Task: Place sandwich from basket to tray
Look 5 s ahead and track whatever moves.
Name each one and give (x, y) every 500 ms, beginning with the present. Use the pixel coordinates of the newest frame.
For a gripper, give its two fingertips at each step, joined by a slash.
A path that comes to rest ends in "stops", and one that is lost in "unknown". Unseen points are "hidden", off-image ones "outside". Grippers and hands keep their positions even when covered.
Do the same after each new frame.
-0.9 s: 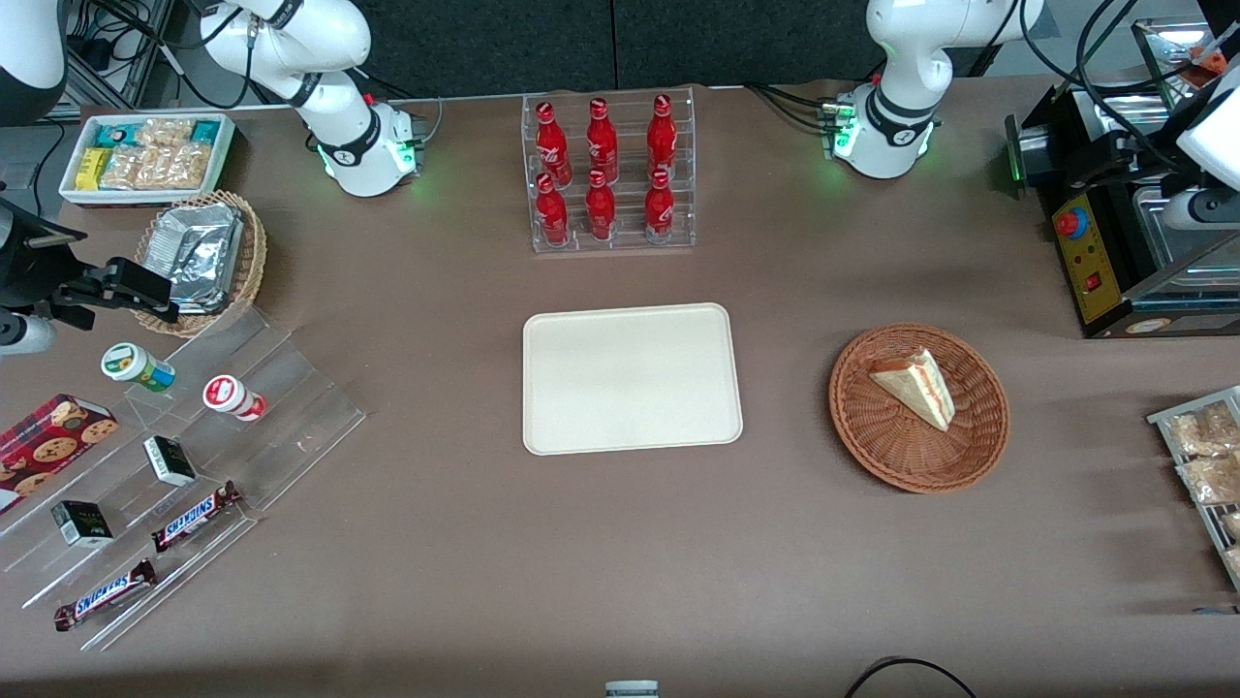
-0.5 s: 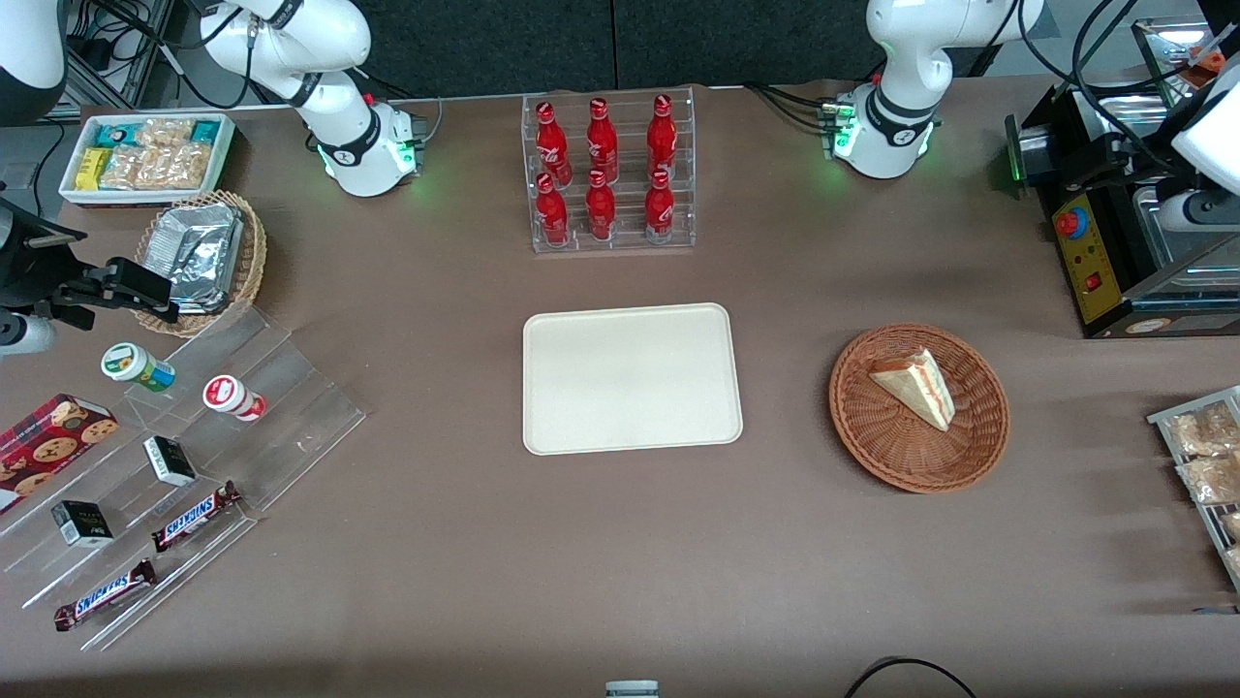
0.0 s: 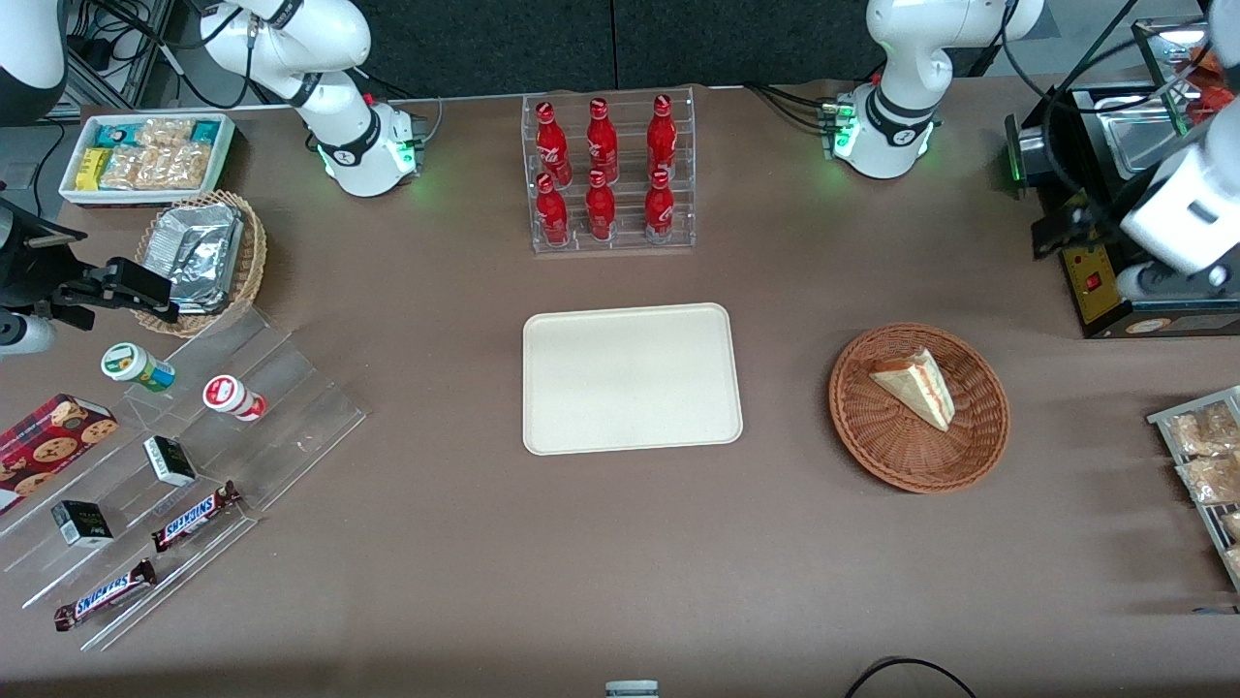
triangular sandwich: (916, 386) (916, 386) (916, 386) (916, 386) (916, 386) (916, 386) (933, 374) (888, 361) (798, 348) (707, 339) (660, 352)
gripper: (1038, 254)/(1120, 251) (989, 312)/(1057, 297) (933, 356)/(979, 324) (915, 369)/(953, 335) (905, 381)/(939, 347) (903, 383)/(925, 360) (918, 371)/(924, 365) (914, 317)/(922, 312) (790, 301)/(800, 298) (695, 305)/(704, 303) (650, 324)/(658, 323)

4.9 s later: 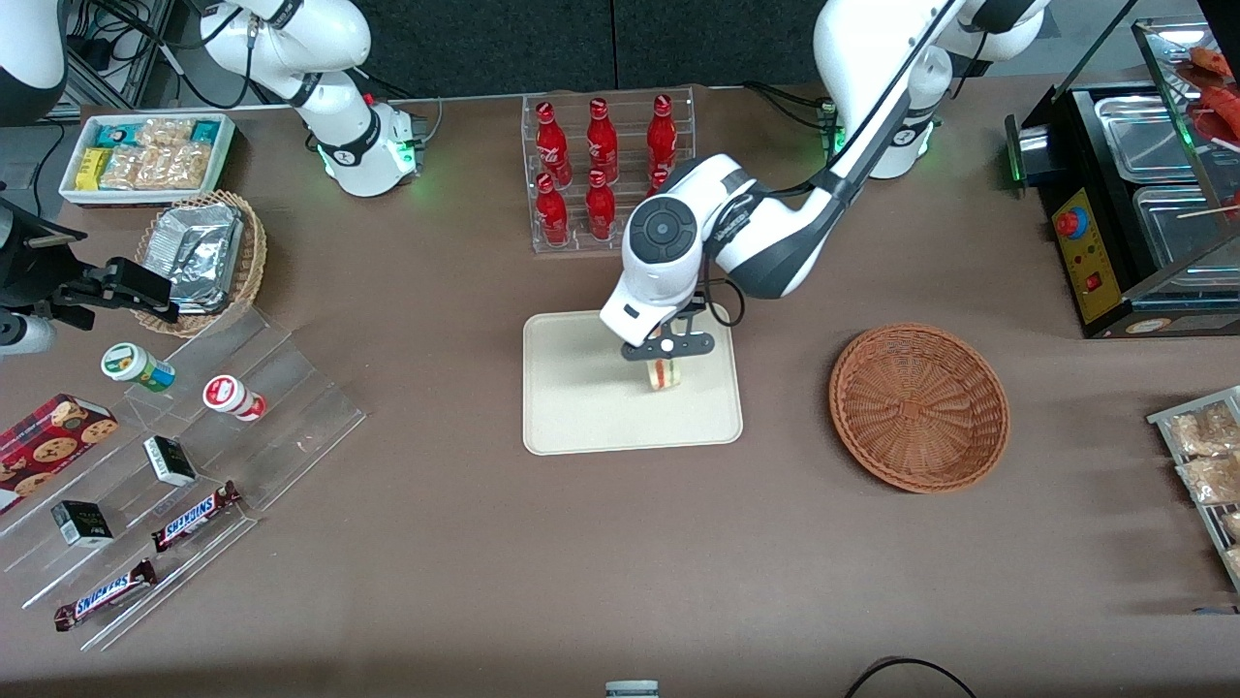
triangular sandwich: (663, 351) (641, 361) (641, 367) stops
gripper: (655, 322)/(663, 322) (633, 334)/(641, 333) (635, 344)/(643, 344) (636, 349)/(643, 348) (618, 353)/(658, 348) (667, 342)/(726, 324) (767, 311)/(834, 288) (890, 288)/(965, 268) (977, 268)/(1058, 254) (1063, 219)/(1150, 215) unknown

